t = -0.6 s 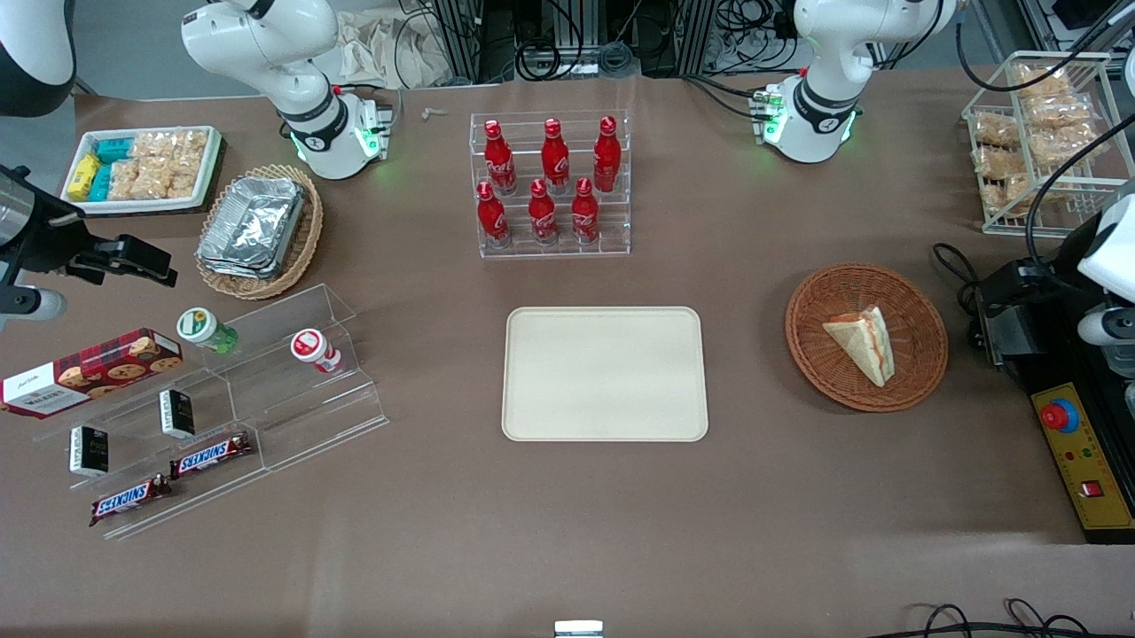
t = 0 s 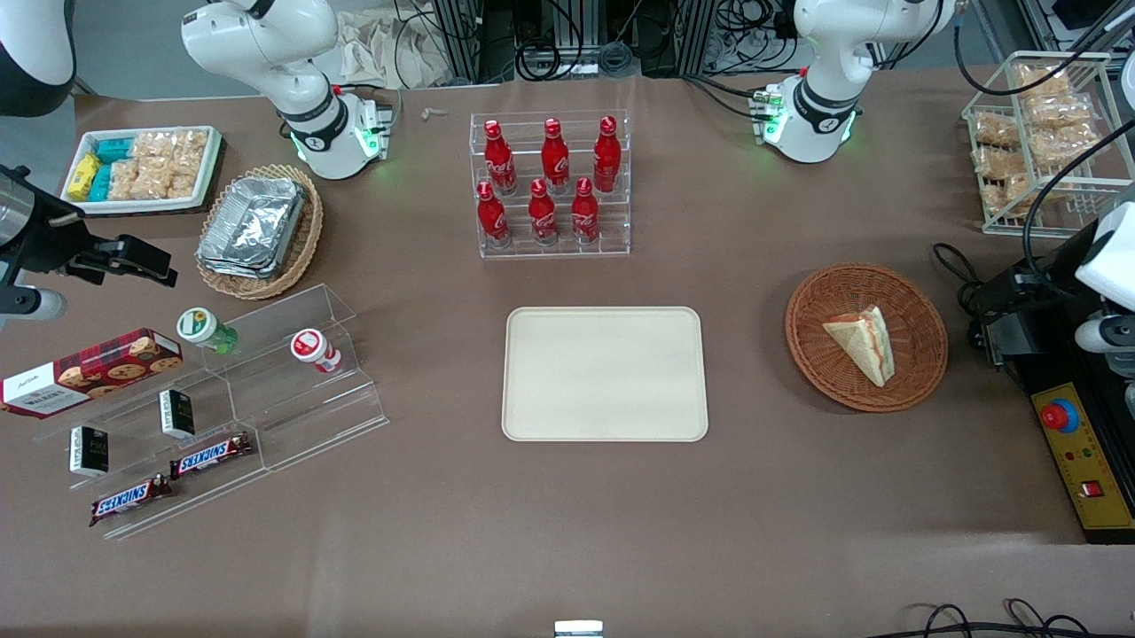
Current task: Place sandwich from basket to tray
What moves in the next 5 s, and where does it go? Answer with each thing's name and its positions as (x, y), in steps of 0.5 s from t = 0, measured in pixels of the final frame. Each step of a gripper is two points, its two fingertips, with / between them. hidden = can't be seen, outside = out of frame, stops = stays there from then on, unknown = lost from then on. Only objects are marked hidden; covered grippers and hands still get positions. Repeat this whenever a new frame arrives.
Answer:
triangular sandwich: (864, 342) (864, 342) (864, 342) (864, 342) (864, 342) (864, 342) (864, 342) (871, 341) (892, 339) (933, 332) (926, 338)
gripper: (984, 319)/(1063, 314) (964, 311)/(1038, 307) (925, 298)/(989, 291) (894, 306)/(949, 295) (868, 324)/(915, 308) (854, 336)/(899, 319) (853, 336)/(891, 318) (860, 334)/(871, 327) (890, 327)/(896, 323) (936, 315)/(944, 310) (931, 317)/(940, 313)

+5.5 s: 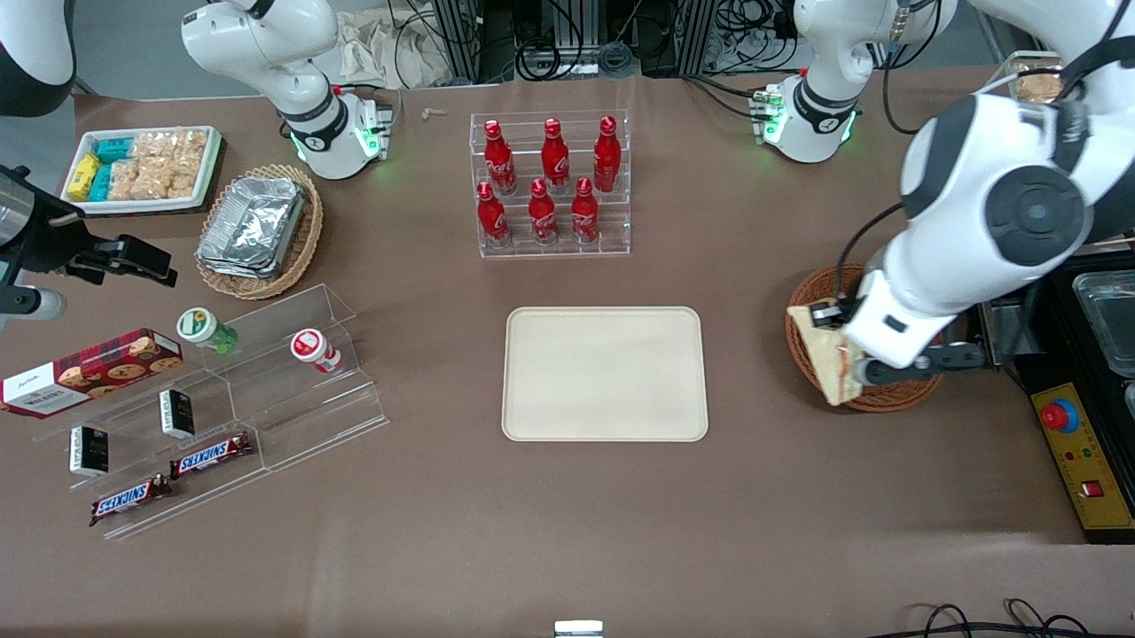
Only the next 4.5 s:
triangular sandwich: (828, 349) (771, 354) hidden hidden hidden hidden (683, 378) stops
gripper: (831, 326)/(841, 324) (740, 335)/(749, 334) (693, 350)/(701, 350) (684, 355)/(691, 355) (682, 359)/(697, 360) (671, 361)/(722, 359) (733, 350)/(793, 343) (834, 343)/(900, 337) (914, 341)/(980, 328) (927, 341)/(994, 331)

